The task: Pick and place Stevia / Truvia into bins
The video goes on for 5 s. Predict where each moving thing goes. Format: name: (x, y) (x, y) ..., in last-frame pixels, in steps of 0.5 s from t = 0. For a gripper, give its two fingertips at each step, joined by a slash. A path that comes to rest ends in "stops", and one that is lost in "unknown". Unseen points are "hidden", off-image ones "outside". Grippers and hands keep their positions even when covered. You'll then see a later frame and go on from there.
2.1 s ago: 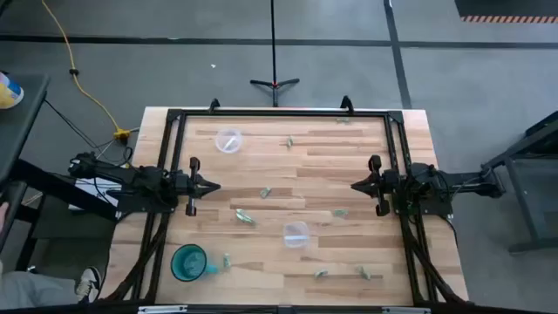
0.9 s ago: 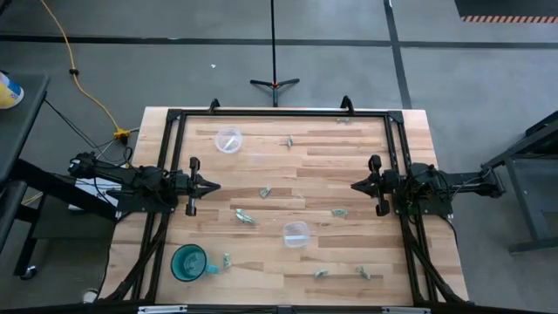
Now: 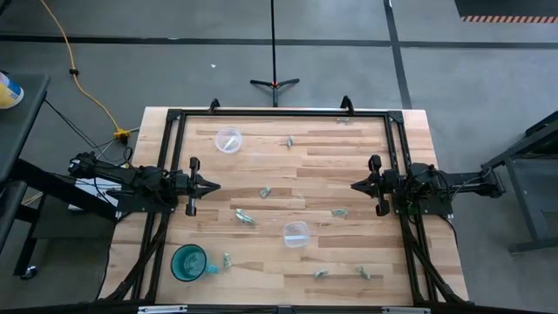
robot's right gripper: (352, 187)/(352, 186) (352, 186)/(352, 186) (351, 181)/(351, 181) (351, 161)/(354, 156) (348, 131)/(357, 124) (339, 116)/(348, 112) (338, 121)/(347, 118) (341, 123)/(350, 121) (341, 122)/(350, 120) (343, 121)/(347, 120) (325, 124)/(325, 124)

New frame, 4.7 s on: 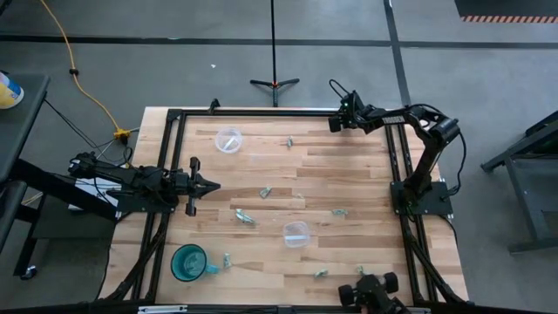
green sweetener packet: hidden hidden (293, 173) (297, 211) (298, 229) (297, 232) stops
green sweetener packet: (321, 274) (321, 274) (321, 274) (321, 274) (321, 274) (321, 274) (321, 274) (321, 274) (316, 266) (294, 236) (292, 235)
robot's right gripper: (344, 121)/(344, 121) (311, 124)/(311, 124) (294, 170)/(294, 170) (301, 222)/(301, 222) (302, 225)/(300, 222) (313, 251)/(307, 243) (324, 280)/(317, 266) (323, 277)/(318, 269) (317, 273)/(317, 272) (293, 230)/(293, 230) (295, 236)/(295, 235)

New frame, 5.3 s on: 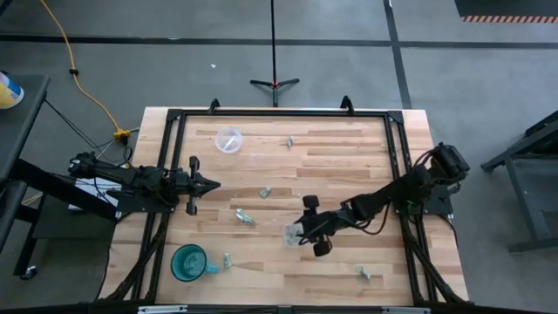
green sweetener packet: (364, 273) (364, 273) hidden hidden hidden hidden (289, 230) stops
robot's right gripper: (296, 234)/(294, 224) (337, 257)/(338, 244) (360, 283)/(361, 272) (362, 280)/(363, 273) (345, 278)/(345, 277) (300, 247)/(300, 247) (291, 233)/(291, 233) (298, 226)/(296, 215) (340, 216)/(339, 206) (339, 216)/(338, 208) (331, 211)/(331, 211)

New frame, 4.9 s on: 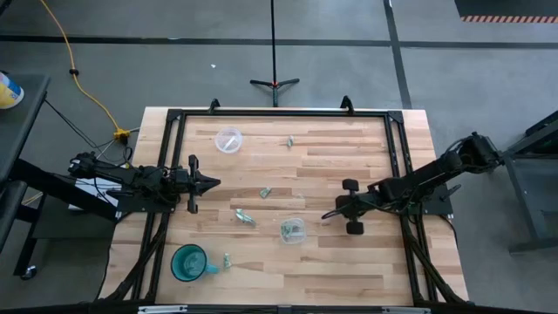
green sweetener packet: hidden (311, 215) (293, 229) stops
robot's left gripper: (221, 180)/(221, 183) (221, 180)/(221, 183) (221, 179)/(221, 182) (221, 179)/(221, 182) (221, 179)/(221, 182) (217, 169)/(218, 177) (238, 182)/(237, 202) (243, 204)/(241, 218) (242, 208)/(240, 221) (243, 213)/(242, 217) (241, 165)/(241, 166)
robot's right gripper: (337, 211)/(337, 210) (308, 217)/(308, 216) (292, 231)/(291, 229) (305, 213)/(304, 206) (348, 184)/(348, 184) stops

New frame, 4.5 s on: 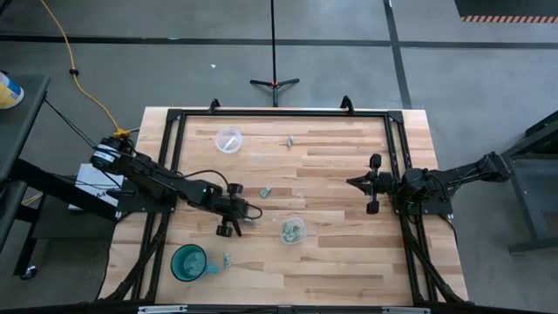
green sweetener packet: (248, 220) (248, 220) (248, 220) (248, 220) (248, 220) hidden hidden hidden hidden hidden (231, 140)
robot's left gripper: (243, 213)/(242, 217) (241, 165)/(241, 166) (231, 142)/(232, 145) (235, 144)/(238, 153) (253, 195)/(251, 207) (252, 217)/(250, 229) (253, 218)/(251, 227) (246, 185)/(246, 188) (232, 143)/(232, 144) (232, 134)/(236, 144) (264, 179)/(265, 192)

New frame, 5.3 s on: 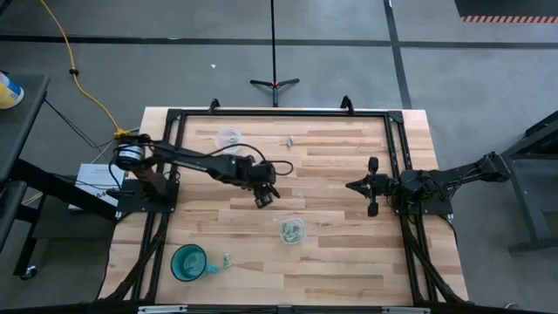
robot's left gripper: (263, 178)/(269, 190) (265, 186)/(269, 197) (250, 168)/(250, 170) (227, 139)/(228, 141) (236, 131)/(241, 141) (284, 134)/(286, 148) (288, 132)/(295, 142) (285, 136)/(294, 145) (288, 133)/(298, 140) stops

